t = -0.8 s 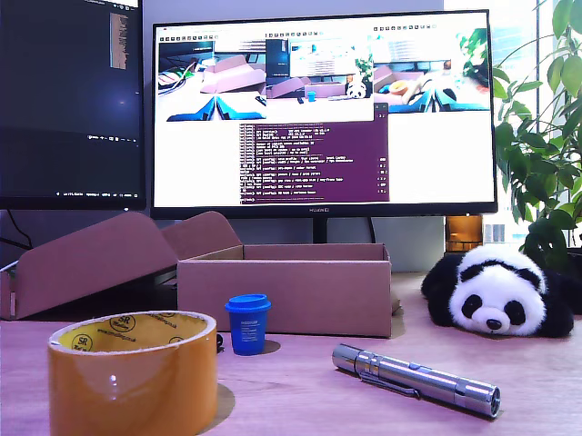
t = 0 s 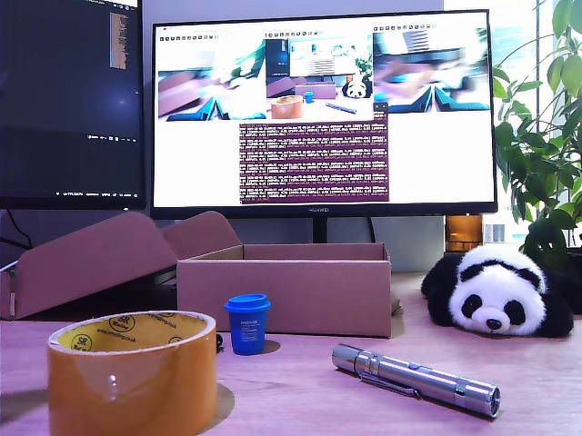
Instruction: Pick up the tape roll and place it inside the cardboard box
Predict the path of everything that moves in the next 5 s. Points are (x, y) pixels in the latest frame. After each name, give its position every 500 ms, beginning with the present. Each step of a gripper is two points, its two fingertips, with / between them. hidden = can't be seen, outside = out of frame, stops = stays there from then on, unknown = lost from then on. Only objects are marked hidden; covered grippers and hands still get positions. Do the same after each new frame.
brown packing tape roll: (133, 379) (133, 379) (133, 379) (144, 371) (144, 371) (144, 371) (144, 371) (144, 371) (144, 370) (145, 367) (145, 232)
left gripper: outside outside outside (104, 358)/(121, 328) (124, 347)/(140, 322) (145, 335)/(158, 317) (164, 266)/(176, 255) (171, 287)/(180, 262) (160, 412)/(167, 367) (148, 407)/(157, 381) (151, 251)/(159, 235)
right gripper: outside (531, 142)/(530, 130) (529, 167)/(527, 154) (530, 172)/(527, 159) (531, 172)/(528, 160) (532, 173)/(529, 160) stops

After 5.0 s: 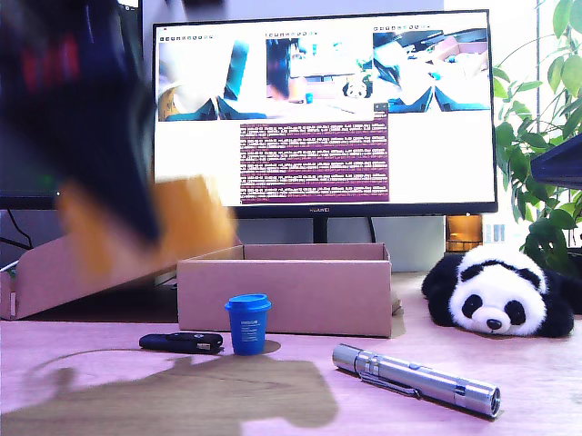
brown packing tape roll: (145, 227) (231, 96) (265, 130) hidden hidden hidden hidden hidden hidden hidden hidden
left gripper: (151, 244)/(159, 229) (255, 117)/(259, 110) (293, 152)/(296, 146) (311, 209)/(314, 203) (330, 266)/(332, 260) (328, 225)/(330, 218) (316, 110)/(321, 104) (225, 130)/(231, 124) (134, 147)/(140, 142) (93, 137)/(98, 133) outside
right gripper: (534, 176)/(531, 163) (534, 176)/(531, 163) (534, 176)/(531, 164) (534, 177)/(531, 164) (534, 177)/(531, 164) (542, 180)/(540, 168) (562, 186)/(559, 176) outside outside outside outside

